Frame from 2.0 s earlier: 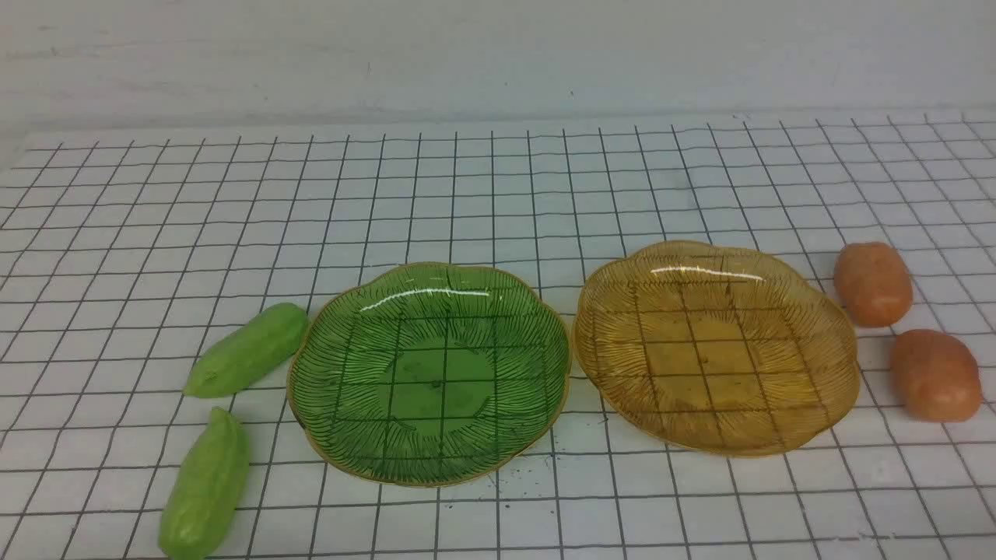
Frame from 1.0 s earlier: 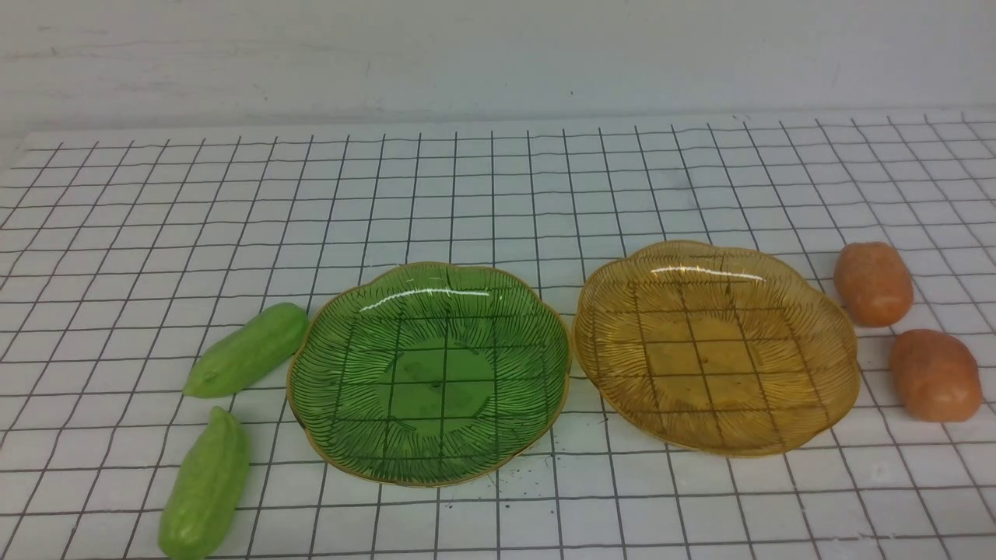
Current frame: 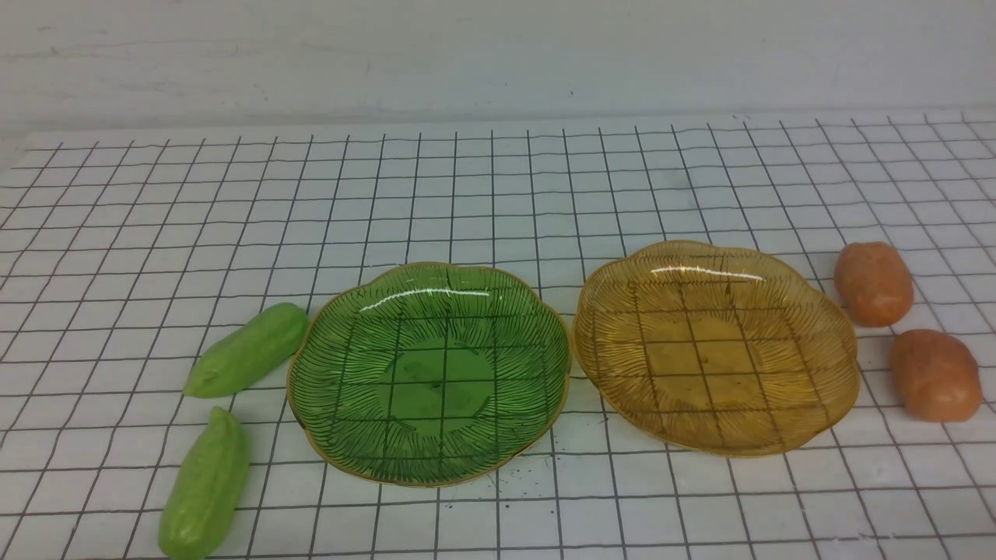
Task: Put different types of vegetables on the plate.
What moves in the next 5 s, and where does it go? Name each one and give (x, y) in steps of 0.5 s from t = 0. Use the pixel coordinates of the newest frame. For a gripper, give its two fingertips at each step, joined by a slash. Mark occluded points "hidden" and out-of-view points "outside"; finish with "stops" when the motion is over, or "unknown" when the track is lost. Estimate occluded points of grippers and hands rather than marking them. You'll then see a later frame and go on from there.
orange-brown potato: (935, 375) (935, 375) (935, 375) (935, 375) (935, 375) (935, 375) (938, 376) (951, 375) (882, 305) (766, 352) (727, 352)
robot's left gripper: outside outside outside (171, 520)/(171, 520) outside outside outside outside outside stops
robot's right gripper: outside outside outside outside outside (926, 338)/(956, 339) (915, 359)/outside (914, 384)/(991, 378) (838, 302)/(910, 306) (728, 340)/(799, 340) (781, 234)/(865, 219)

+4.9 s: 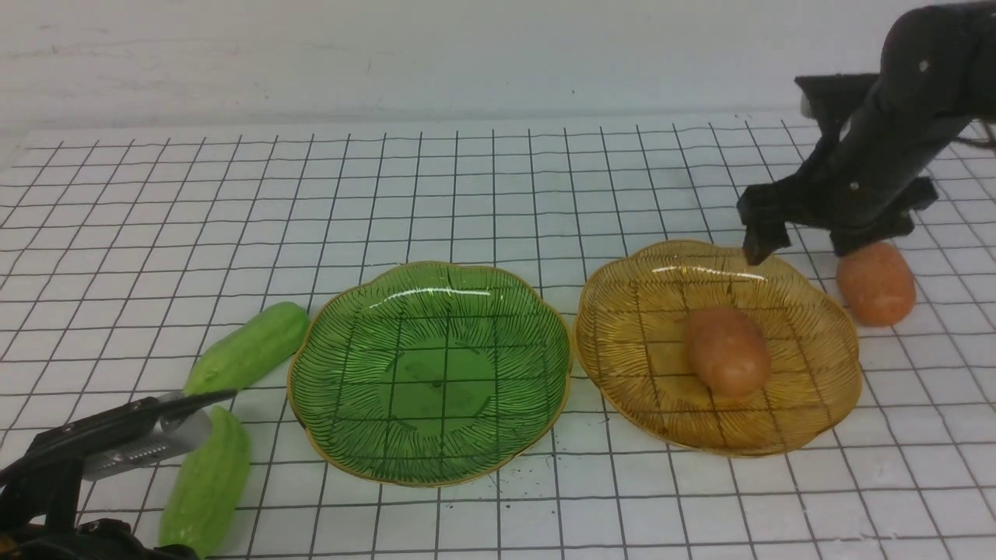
orange-brown potato: (875, 283) (875, 283) (867, 292) (835, 316) (806, 338) (791, 350) stops
green gourd: (205, 485) (207, 485) (211, 485) (222, 484) (230, 484) (230, 484) (232, 473) (242, 421) (271, 367) (361, 324) (369, 350)
robot's left gripper: outside outside outside outside (185, 535)/(226, 529) (132, 504)/(195, 493) (184, 521)/(247, 511) (189, 547)/(241, 539) (240, 409)/(290, 395) (311, 334)/(368, 334) (224, 286)/(302, 299)
robot's right gripper: (754, 254)/(835, 244) (845, 261)/(926, 256) (868, 266)/(933, 260) (796, 246)/(858, 248) (767, 342)/(844, 337) (808, 235)/(895, 240) (900, 438)/(977, 434) (922, 473)/outside (903, 460)/(977, 451) (901, 459)/(973, 445) (898, 450)/(970, 436)

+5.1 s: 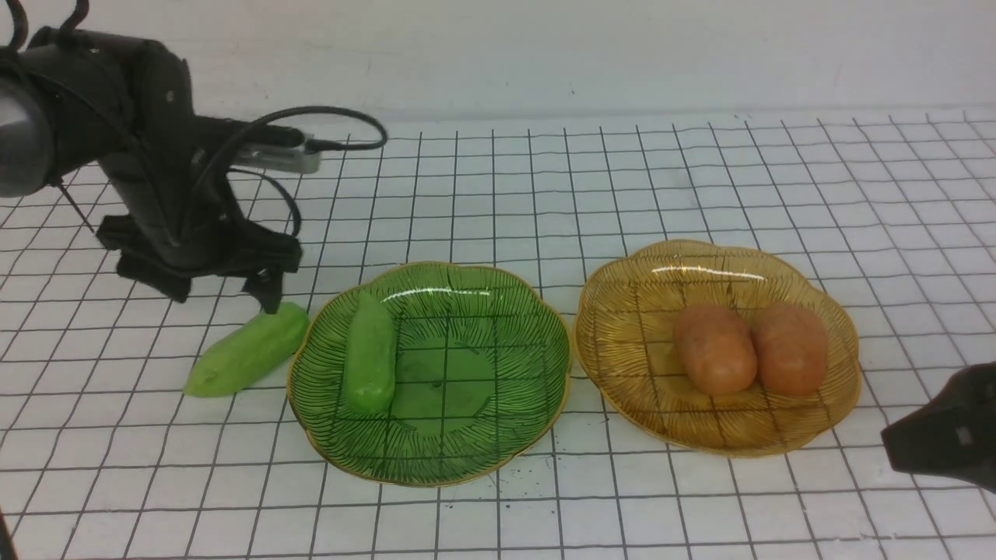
green gourd: (247, 350) (247, 353) (249, 305) (403, 320) (454, 354) stops
robot's left gripper: (194, 293)/(272, 304) (211, 354)/(268, 362) (219, 315)/(267, 316) (376, 330)/(423, 327) (374, 330)/(426, 324) (391, 269)/(392, 269) (383, 284)/(383, 284) (356, 279)/(356, 279) (274, 209)/(274, 209) (60, 342)/(60, 342) (67, 352)/(67, 352)
robot's right gripper: (898, 448)/(970, 434) (897, 447)/(969, 434) (893, 440)/(964, 427) (912, 473)/(964, 456) outside outside outside outside outside stops

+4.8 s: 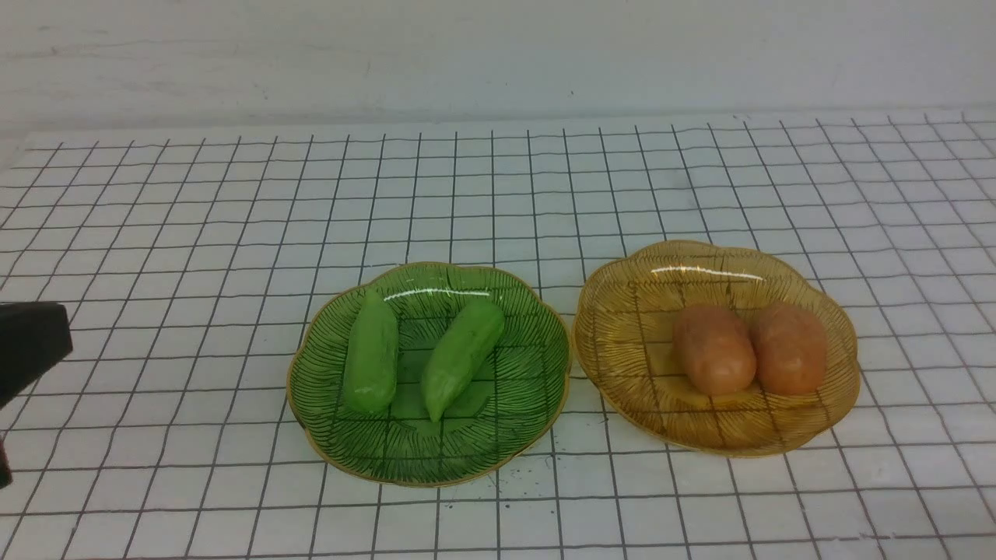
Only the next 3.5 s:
robot's left gripper: (59, 325)/(59, 325) (74, 371)/(74, 371) (34, 473)/(34, 473) outside outside stops

